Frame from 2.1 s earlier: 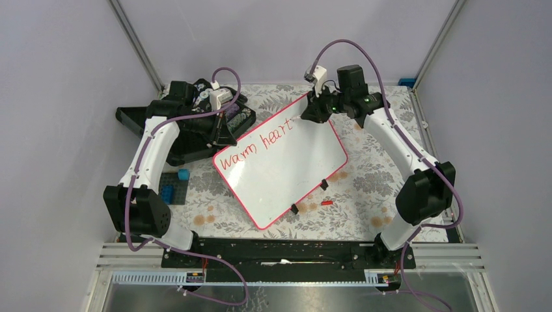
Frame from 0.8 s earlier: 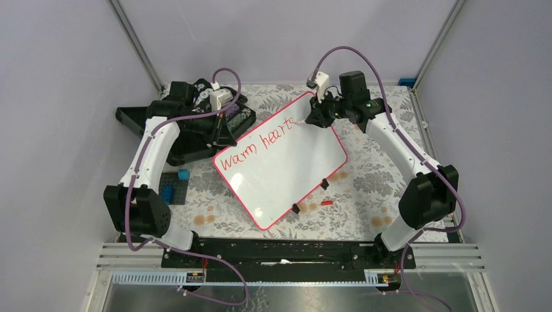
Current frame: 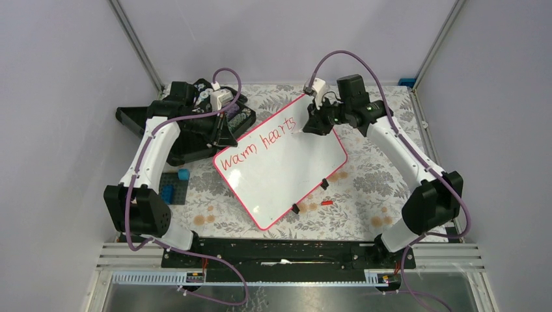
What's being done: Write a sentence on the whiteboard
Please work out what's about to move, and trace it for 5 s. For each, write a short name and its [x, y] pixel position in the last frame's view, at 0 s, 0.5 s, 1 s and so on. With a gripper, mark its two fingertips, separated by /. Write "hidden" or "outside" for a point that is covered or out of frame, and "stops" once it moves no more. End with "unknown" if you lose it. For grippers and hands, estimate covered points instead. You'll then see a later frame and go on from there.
white marker with red tip: [304, 130] [299, 145] [286, 166] [275, 175] [270, 176] [269, 176] [268, 174] [266, 172] [264, 173] [265, 176] [269, 180]
robot's left gripper: [237, 143]/[238, 144] [233, 151]/[237, 154] [231, 157]/[236, 160] [235, 155]/[236, 156] [236, 149]/[240, 152] [232, 150]/[235, 152] stops
robot's right gripper: [304, 129]/[304, 128] [299, 141]/[299, 140] [286, 167]/[286, 166] [274, 175]/[274, 173] [269, 177]/[269, 176] [269, 177]/[269, 175] [267, 174]/[267, 172] [266, 172]/[267, 171] [263, 174]/[264, 172] [263, 179]/[264, 177] [268, 181]/[269, 179]

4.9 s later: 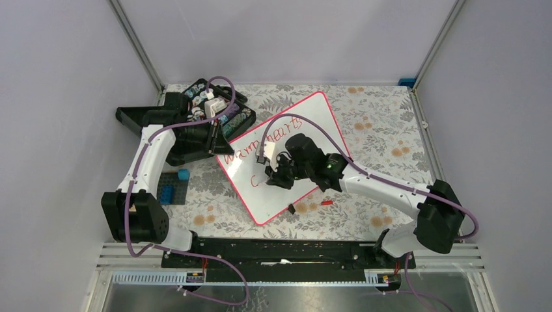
white marker with red tip: [268, 180] [272, 178] [273, 171] [271, 170] [270, 171] [273, 176] [275, 173] [274, 170] [271, 171] [276, 170] [279, 168]
robot's right gripper: [268, 181]/[268, 180] [272, 178]/[272, 176] [273, 171]/[274, 169] [271, 171]/[271, 169] [270, 172]/[270, 171] [272, 178]/[273, 176] [276, 175]/[277, 173] [274, 170]/[275, 169] [271, 171]/[272, 170] [274, 172]/[274, 171] [280, 167]/[280, 166]

